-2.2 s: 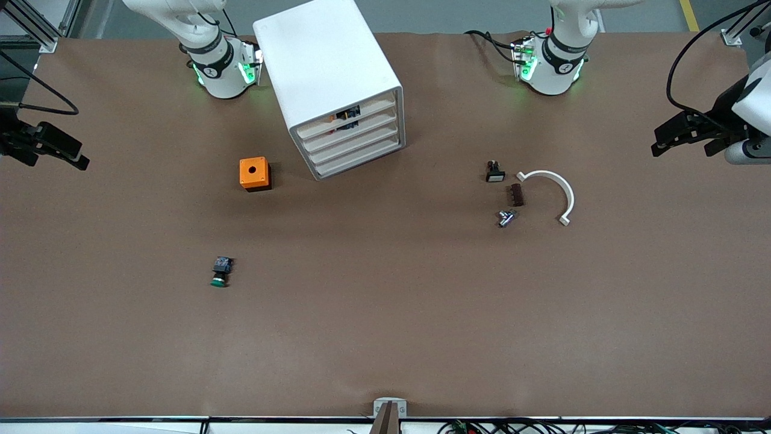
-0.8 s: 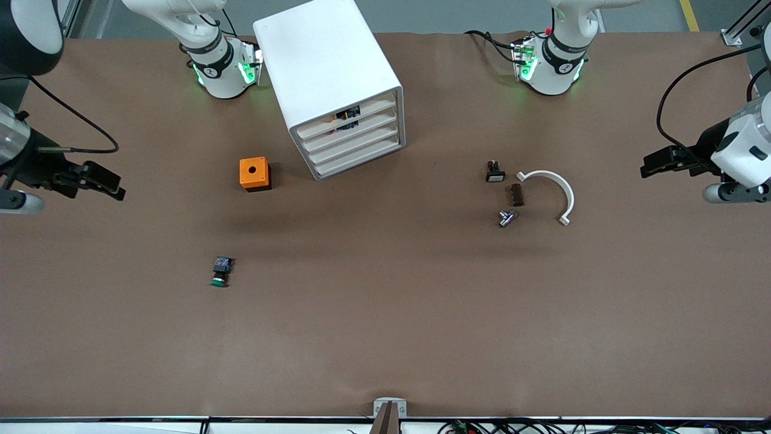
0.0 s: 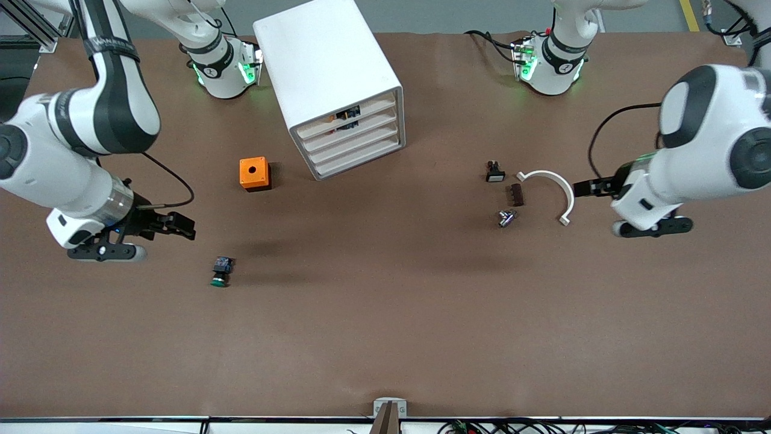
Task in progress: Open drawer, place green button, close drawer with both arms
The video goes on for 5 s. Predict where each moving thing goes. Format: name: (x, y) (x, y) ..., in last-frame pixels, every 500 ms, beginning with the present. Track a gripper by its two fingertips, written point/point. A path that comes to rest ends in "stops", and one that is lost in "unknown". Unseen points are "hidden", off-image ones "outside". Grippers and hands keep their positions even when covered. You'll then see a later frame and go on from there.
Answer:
green push button: (222, 271) (222, 271) (222, 271) (222, 271) (222, 271) (222, 271) (219, 272) (210, 268) (202, 254) (212, 229) (238, 206)
robot's left gripper: (575, 192)/(616, 188) (491, 200)/(521, 179) (436, 200)/(453, 169) (411, 189)/(416, 162) (396, 176)/(398, 153) (383, 152)/(383, 139) (378, 142)/(378, 129) (379, 139)/(378, 128) (374, 127)/(373, 120) (374, 126)/(374, 123) (380, 139)/(380, 137)
robot's right gripper: (155, 237)/(193, 236) (179, 251)/(213, 251) (194, 258)/(226, 259) (200, 263)/(231, 265) (203, 269)/(234, 270) (215, 266)/(229, 268) (214, 267)/(227, 268) (205, 262)/(219, 265) (197, 241)/(211, 247) (210, 216)/(224, 226) (240, 193)/(252, 205)

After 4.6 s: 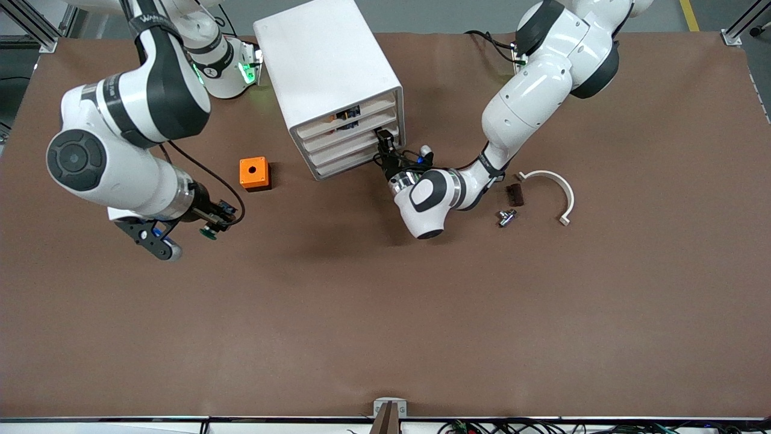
green push button: (217, 222) (246, 200) (288, 184) (330, 174) (350, 173) (364, 175) (368, 178) stops
white drawer: (336, 107) (345, 126) (352, 143) (355, 149) stops
robot's left gripper: (375, 128)/(375, 125) (382, 145)/(382, 142) (391, 165)/(391, 162) (394, 175)/(394, 167) (393, 199)/(403, 174) (399, 206)/(421, 181) (409, 222)/(435, 201) (403, 236)/(432, 218) (393, 238)/(422, 222) (384, 229)/(413, 214) (374, 212)/(402, 198)
robot's right gripper: (217, 209)/(231, 219) (251, 186)/(263, 199) (292, 170)/(301, 184) (335, 163)/(342, 177) (361, 161)/(367, 174) (370, 166)/(376, 178) (370, 167)/(377, 181) (355, 163)/(368, 191) (309, 179)/(323, 210) (240, 192)/(263, 220) (162, 205)/(193, 227)

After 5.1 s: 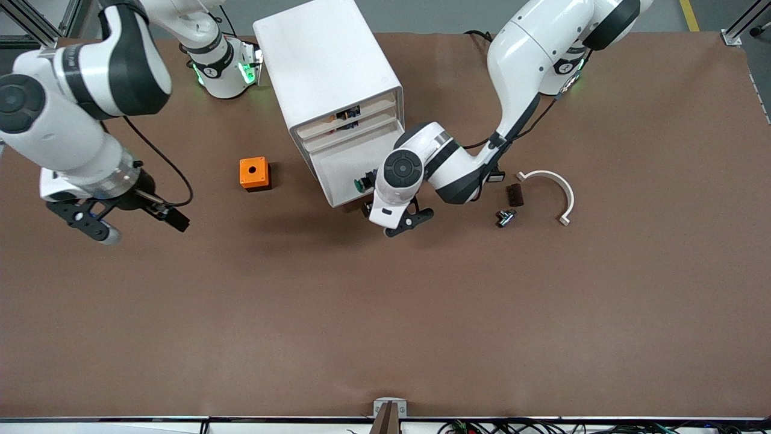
green push button: (370, 180) (367, 176) (358, 157) (352, 145) stops
white drawer: (355, 149) (354, 146) (345, 126) (338, 112) stops
robot's left gripper: (373, 210)/(401, 196) (367, 198)/(394, 183) (354, 181)/(381, 166) (347, 166)/(373, 151) (344, 162)/(370, 146) (348, 170)/(374, 154) (382, 217)/(410, 199) (462, 223)/(497, 205) (551, 188)/(591, 180) (613, 154)/(654, 152) (624, 148)/(665, 146)
robot's right gripper: (151, 206)/(184, 227) (89, 203)/(130, 214) (61, 190)/(107, 198) (39, 189)/(88, 194) (32, 186)/(83, 190) (33, 186)/(82, 190) (37, 188)/(81, 191) (27, 173)/(78, 180) stops

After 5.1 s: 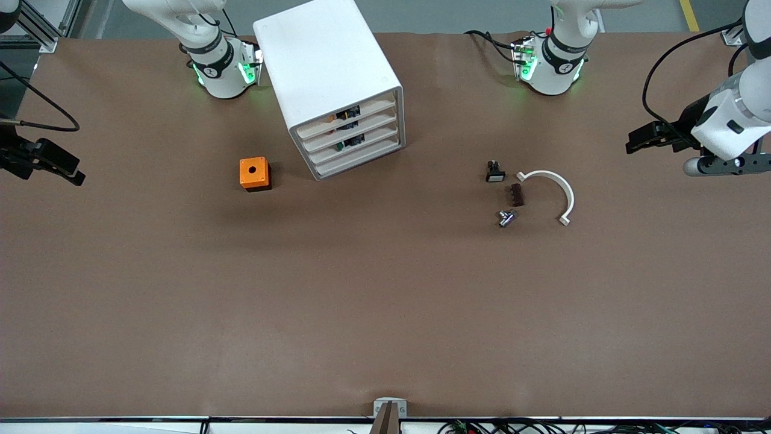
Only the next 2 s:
robot's left gripper: (629, 150)/(671, 148) (648, 166)/(695, 164) (659, 169)/(708, 167) stops

